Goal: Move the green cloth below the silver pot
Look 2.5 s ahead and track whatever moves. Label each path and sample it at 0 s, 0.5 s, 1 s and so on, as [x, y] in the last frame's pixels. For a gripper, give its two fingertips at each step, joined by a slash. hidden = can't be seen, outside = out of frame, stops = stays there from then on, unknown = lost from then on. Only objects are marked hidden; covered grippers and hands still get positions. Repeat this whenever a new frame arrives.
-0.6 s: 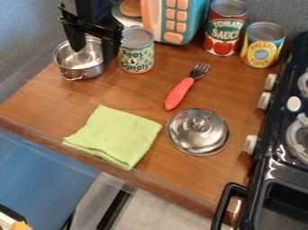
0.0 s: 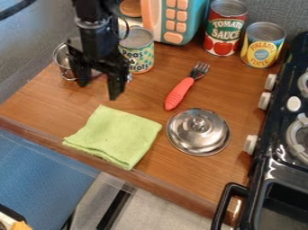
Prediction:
green cloth: [115, 136] [115, 136] [115, 135] [119, 119] [122, 104] [125, 91]
black robot gripper: [82, 86]/[113, 100] [89, 124]/[119, 137] [92, 134]/[121, 147] [97, 116]/[126, 128] [103, 98]/[131, 108] [107, 83]/[136, 92]

